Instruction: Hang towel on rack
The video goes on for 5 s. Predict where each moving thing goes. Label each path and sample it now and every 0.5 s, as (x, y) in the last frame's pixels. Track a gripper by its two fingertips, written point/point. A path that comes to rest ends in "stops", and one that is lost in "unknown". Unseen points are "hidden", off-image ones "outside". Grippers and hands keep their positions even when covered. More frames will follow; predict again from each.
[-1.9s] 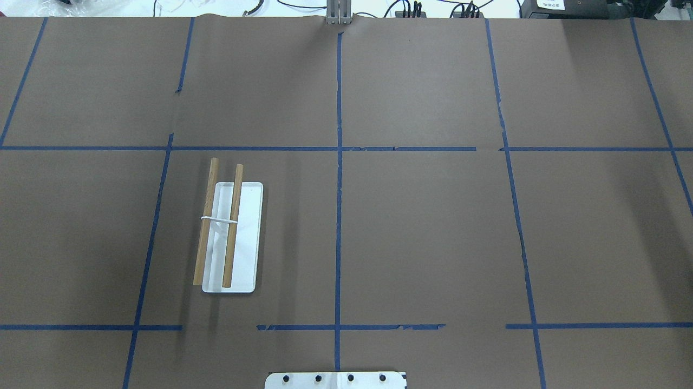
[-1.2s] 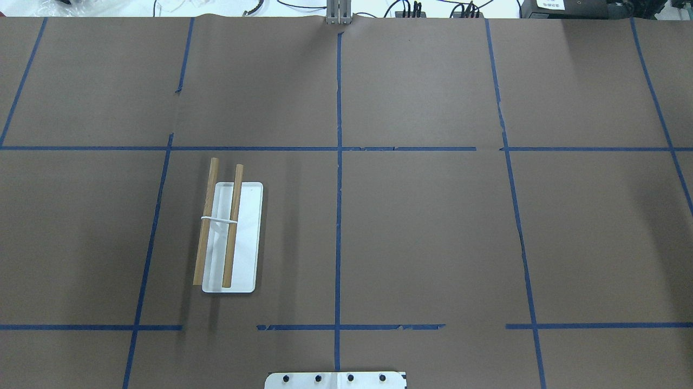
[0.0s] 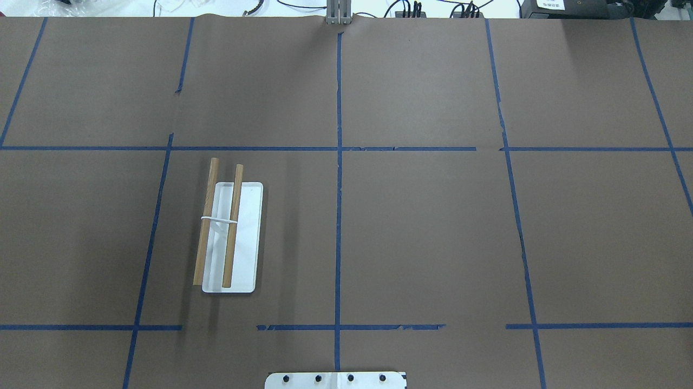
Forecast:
purple towel: hidden hidden hidden hidden (682, 177) (583, 188) (421, 171) (362, 201) (331, 219) (329, 225) (327, 229)
robot's left gripper: outside outside outside outside outside outside (47, 91)/(85, 81) (151, 117)/(190, 91) (205, 154)/(242, 125) (241, 190)/(276, 162) (263, 199)/(298, 172)
robot's right gripper: outside outside outside outside outside (634, 129)/(635, 129) (447, 139)/(447, 139) (346, 171)/(347, 171) (314, 195)/(315, 195) (305, 204)/(306, 204) (300, 215)/(301, 215)

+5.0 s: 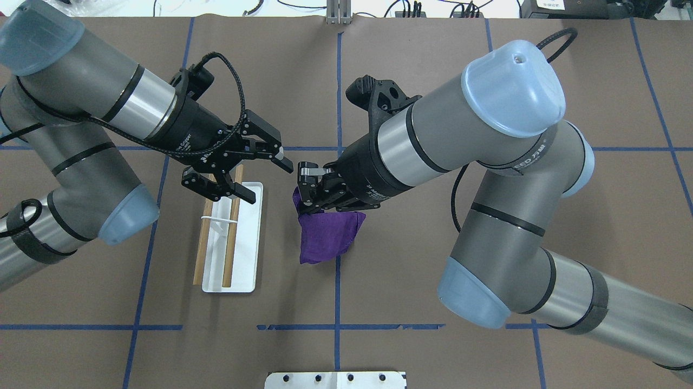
purple towel: (327, 229) (325, 233) (324, 234) (324, 234) (324, 234) (325, 235) (326, 236) (302, 227) (219, 214) (222, 219) (230, 220)
robot's left gripper: (263, 199)/(298, 172) (281, 204)/(313, 180) (295, 207)/(312, 194) (297, 212)/(315, 199) (307, 213)/(311, 210) (309, 213)/(310, 212) (307, 213)/(308, 212) (266, 195)/(267, 194) (134, 177)/(135, 177) (106, 181)/(107, 180) (79, 179)/(99, 162)
robot's right gripper: (300, 215)/(301, 215) (296, 222)/(297, 222) (296, 222)/(297, 222) (296, 222)/(297, 222) (297, 222)/(298, 222) (299, 223)/(300, 223) (293, 222)/(327, 228) (362, 232)/(408, 241) (415, 210)/(458, 223) (423, 199)/(465, 214) (449, 191)/(490, 207)

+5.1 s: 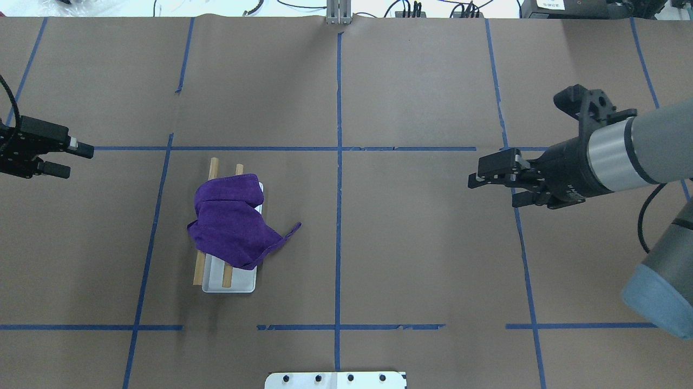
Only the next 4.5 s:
robot's left gripper: (68, 173)/(91, 155) (28, 150)/(54, 146) outside outside outside outside outside outside outside outside
robot's right gripper: (469, 184)/(509, 202) (576, 182)/(618, 193) outside outside outside outside outside outside outside outside

